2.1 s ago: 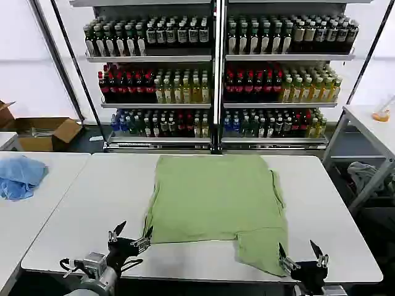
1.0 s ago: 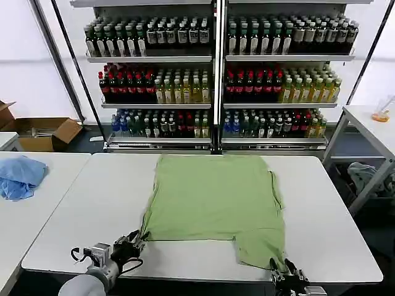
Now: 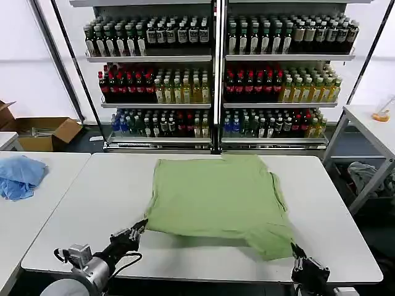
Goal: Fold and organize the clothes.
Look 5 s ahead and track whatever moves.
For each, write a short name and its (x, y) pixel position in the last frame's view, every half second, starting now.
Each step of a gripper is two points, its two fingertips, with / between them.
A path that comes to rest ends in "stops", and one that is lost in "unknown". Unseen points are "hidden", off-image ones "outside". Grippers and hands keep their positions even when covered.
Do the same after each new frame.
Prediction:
light green shirt: (218, 201) (217, 193) (215, 190) (214, 189) (215, 188) (215, 189) (216, 192) (217, 195) (213, 207) (208, 219) (207, 222)
robot's left gripper: (146, 218)/(147, 218) (143, 200)/(144, 200) (151, 194)/(152, 194) (149, 195)/(166, 196) (148, 197)/(165, 197) (158, 205)/(159, 205) (159, 212)/(159, 212) (155, 215)/(156, 215) (143, 238)/(144, 238) (118, 237)/(139, 240) (116, 207)/(137, 207)
robot's right gripper: (294, 229)/(294, 229) (286, 198)/(286, 198) (273, 191)/(273, 191) (258, 194)/(278, 190) (264, 198)/(285, 195) (279, 209)/(279, 209) (276, 216)/(276, 216) (276, 227)/(276, 227) (263, 252)/(286, 248) (268, 235)/(293, 230) (252, 198)/(273, 196)

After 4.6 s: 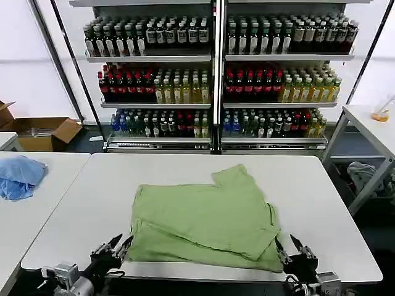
light green shirt: (207, 222) (207, 222) (207, 222) (206, 222) (206, 222) (205, 222) (204, 224) (203, 226) (202, 230) (201, 234) (201, 234)
robot's left gripper: (116, 232)/(138, 234) (119, 201)/(139, 201) (133, 185)/(152, 185) (137, 186)/(152, 187) (147, 188)/(148, 188) (147, 187)/(147, 187) (143, 181)/(143, 181) (138, 186)/(139, 186) (139, 202)/(139, 202) (131, 211)/(150, 212) (128, 217)/(149, 216)
robot's right gripper: (267, 228)/(291, 224) (249, 192)/(269, 191) (237, 171)/(255, 170) (235, 167)/(252, 167) (242, 174)/(242, 174) (240, 172)/(240, 172) (244, 167)/(244, 167) (253, 178)/(253, 178) (262, 201)/(262, 201) (251, 218)/(272, 216) (256, 220)/(279, 218)

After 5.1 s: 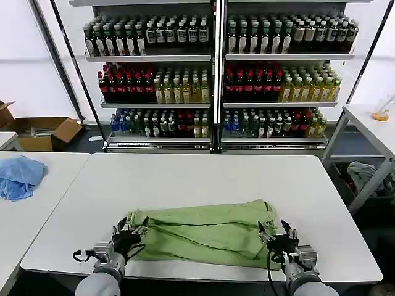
light green shirt: (201, 234) (200, 234) (192, 233) (140, 227) (147, 226) (157, 228) stops
robot's left gripper: (129, 219)/(150, 218) (139, 226)/(140, 226) (126, 221)/(127, 221) (66, 199)/(67, 199) (111, 188)/(112, 188) (159, 197)/(160, 197) (170, 199)/(184, 193) (141, 202)/(156, 195) (117, 213)/(135, 208) (129, 217)/(139, 214) (137, 215)/(137, 215)
robot's right gripper: (257, 221)/(280, 219) (259, 222)/(282, 220) (262, 217)/(285, 215) (262, 214)/(285, 212) (264, 214)/(287, 212) (265, 214)/(288, 212) (263, 215)/(286, 212) (258, 215)/(281, 212) (259, 216)/(282, 213) (261, 215)/(284, 213) (263, 215)/(286, 212)

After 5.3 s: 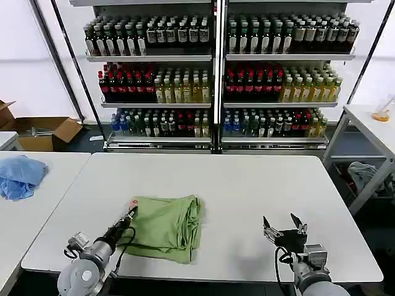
light green shirt: (160, 228) (112, 216) (83, 204) (111, 206) (145, 208) (158, 208) (159, 208) (159, 208) (161, 208) (174, 205) (195, 200)
robot's left gripper: (136, 209)/(137, 209) (103, 196)/(103, 196) (70, 172)/(70, 172) (134, 195)/(135, 195) (177, 195)/(196, 200) (170, 179)/(190, 181) (113, 177)/(134, 174) (94, 184)/(116, 180) (91, 187)/(113, 183) (90, 186)/(113, 182) (93, 184)/(116, 181)
robot's right gripper: (263, 215)/(286, 212) (264, 212)/(287, 209) (261, 212)/(284, 209) (267, 213)/(291, 211) (270, 211)/(294, 209) (249, 204)/(271, 203) (204, 198)/(222, 199) (190, 203)/(191, 203) (190, 203)/(190, 203) (201, 196)/(201, 196) (219, 187)/(236, 186)

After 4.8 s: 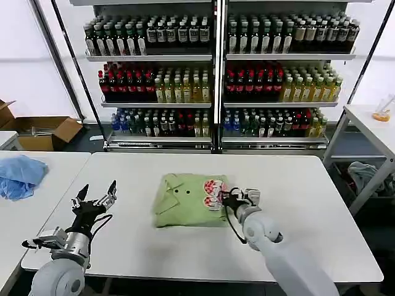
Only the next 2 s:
robot's right gripper: (213, 191)/(227, 191) (233, 176)/(252, 173) (255, 182)/(278, 179) (267, 187)/(292, 184) (268, 187)/(294, 184)

